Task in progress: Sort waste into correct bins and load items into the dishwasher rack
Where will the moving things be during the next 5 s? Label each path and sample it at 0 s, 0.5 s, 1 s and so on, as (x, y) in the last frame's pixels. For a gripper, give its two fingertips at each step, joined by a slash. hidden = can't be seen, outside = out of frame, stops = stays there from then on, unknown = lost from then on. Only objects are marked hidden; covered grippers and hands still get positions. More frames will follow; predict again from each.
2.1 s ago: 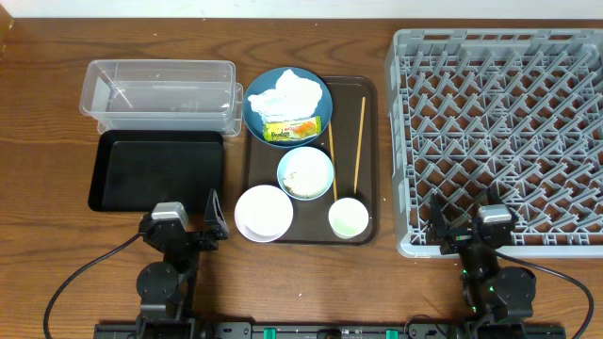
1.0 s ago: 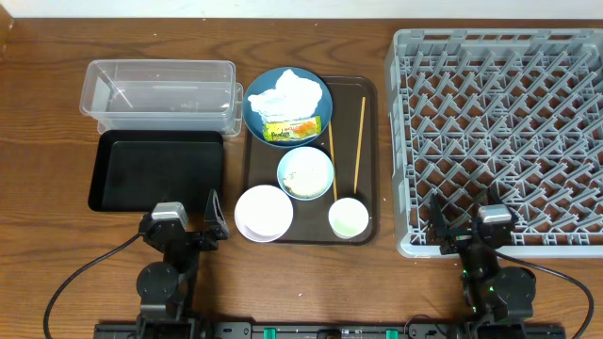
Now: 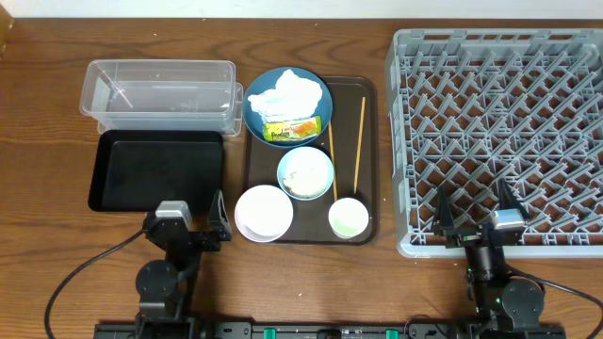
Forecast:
crumpled white napkin: (286, 97) (286, 97) (286, 97) (286, 97) (286, 97) (286, 97) (286, 97) (286, 98) (276, 91) (235, 74) (191, 91)
robot's left gripper: (172, 191)/(218, 191) (170, 145)/(220, 152) (201, 94)/(248, 105) (239, 82)/(278, 91) (283, 83)/(317, 105) (276, 80)/(309, 100) (268, 88)/(301, 107) (284, 103)/(291, 107) (282, 79)/(283, 79) (210, 62)/(211, 61) (165, 79)/(189, 70)
robot's right gripper: (442, 186)/(498, 180) (450, 164)/(511, 152) (433, 123)/(489, 107) (416, 124)/(466, 106) (415, 134)/(463, 117) (414, 136)/(461, 119) (412, 135)/(458, 119) stops

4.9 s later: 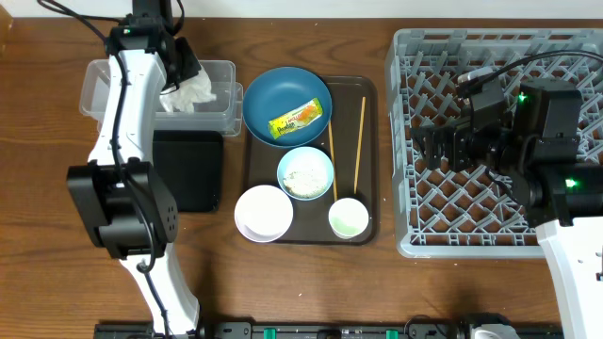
yellow snack wrapper: (295, 118) (295, 118) (295, 118) (295, 117) (295, 116) (293, 112) (231, 64) hidden hidden hidden (218, 104)
robot's left gripper: (168, 76)/(185, 69) (180, 68)/(209, 63) (267, 85)/(292, 99) (274, 103)/(299, 122) (277, 109)/(297, 125) (287, 114)/(287, 114) (219, 72)/(220, 72) (175, 96)/(202, 93) (191, 91)/(221, 88) (255, 149)/(282, 153) (305, 187)/(331, 193)

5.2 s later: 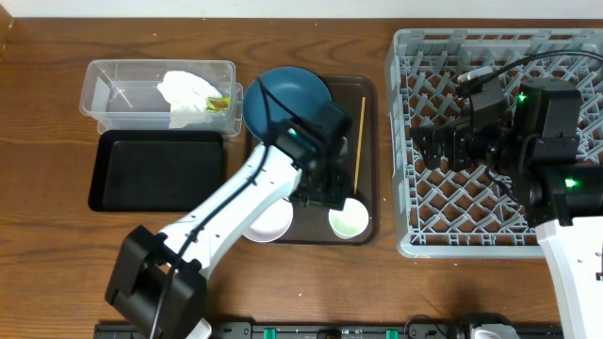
white cup: (349, 218) (349, 218) (351, 219) (345, 198) (334, 166) (330, 153) (327, 141) (333, 128) (347, 116) (417, 132) (455, 174)
robot's left gripper: (319, 197)/(345, 204) (321, 210)/(341, 216) (330, 216)/(339, 219) (332, 213)/(333, 214) (309, 152)/(310, 152) (306, 137)/(307, 137) (307, 137)/(308, 137) (307, 138)/(307, 137) (306, 138)/(308, 136) (276, 140)/(286, 138) (247, 151)/(259, 149)
robot's right gripper: (412, 131)/(459, 114) (412, 132)/(459, 115) (412, 133)/(458, 117) (411, 133)/(458, 117) (392, 132)/(429, 110) (355, 132)/(365, 106) (329, 150)/(332, 125) (327, 150)/(329, 130) (353, 122)/(363, 112) (427, 133)/(456, 135) (441, 170)/(471, 175)

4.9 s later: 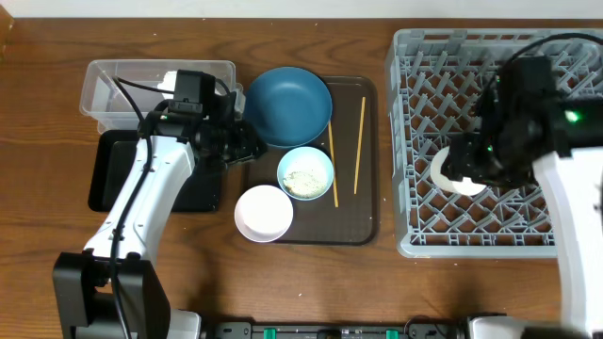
white cup: (458, 171) (442, 186) (430, 192) (425, 195) stops
robot's left gripper: (251, 150)/(263, 147) (243, 153)/(255, 151) (242, 154)/(255, 152) (242, 153)/(255, 152) (257, 151)/(272, 154) (313, 168)/(327, 181) (320, 183)/(333, 196) (331, 194)/(344, 208) (334, 187)/(346, 200) (329, 181)/(340, 194) (320, 173)/(331, 183)
robot's right gripper: (446, 170)/(476, 175) (432, 180)/(460, 184) (418, 179)/(459, 182) (418, 134)/(456, 137) (383, 113)/(423, 112) (426, 112)/(467, 118) (423, 113)/(464, 119) (420, 114)/(461, 119) stops

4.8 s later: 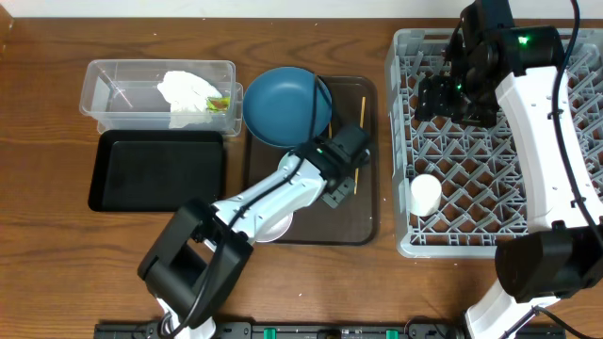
light blue bowl: (305, 173) (305, 173) (305, 173) (304, 169) (304, 169) hidden hidden (185, 160) (182, 154) (174, 145) (173, 145)
robot's left gripper: (323, 175)/(334, 186) (322, 174)/(330, 182) (323, 175)/(331, 183) (327, 180)/(327, 181) (329, 179)/(330, 179) (282, 159)/(283, 160) (201, 149)/(202, 149) (181, 145)/(182, 144) (174, 139)/(174, 138) (161, 130)/(161, 129) (158, 130)/(158, 129)

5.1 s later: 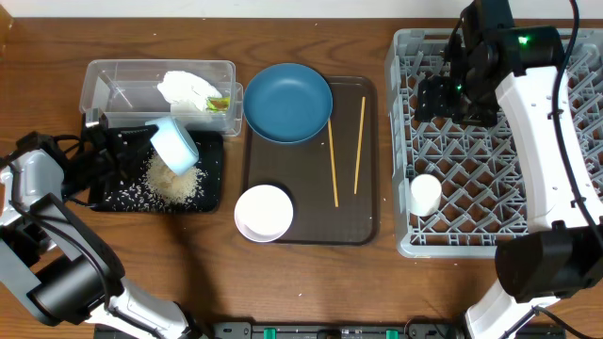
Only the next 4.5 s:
light blue bowl: (173, 145) (172, 145) (179, 143) (228, 138) (302, 158) (303, 169) hidden (305, 171) stops
robot's left gripper: (158, 130)/(158, 129) (154, 128)/(154, 128) (155, 128)/(154, 128) (241, 118)/(241, 118) (329, 165)/(330, 166) (326, 180)/(327, 181) (318, 171)/(331, 178) (261, 139)/(284, 144) (198, 147)/(224, 146) (190, 147)/(220, 144)
robot's right gripper: (417, 116)/(459, 120) (417, 116)/(459, 120) (418, 119)/(459, 122) (417, 118)/(459, 121) (417, 118)/(459, 121) (417, 118)/(459, 121) (415, 115)/(456, 119) (355, 81)/(388, 81) (322, 103)/(346, 105) (324, 121)/(334, 121)

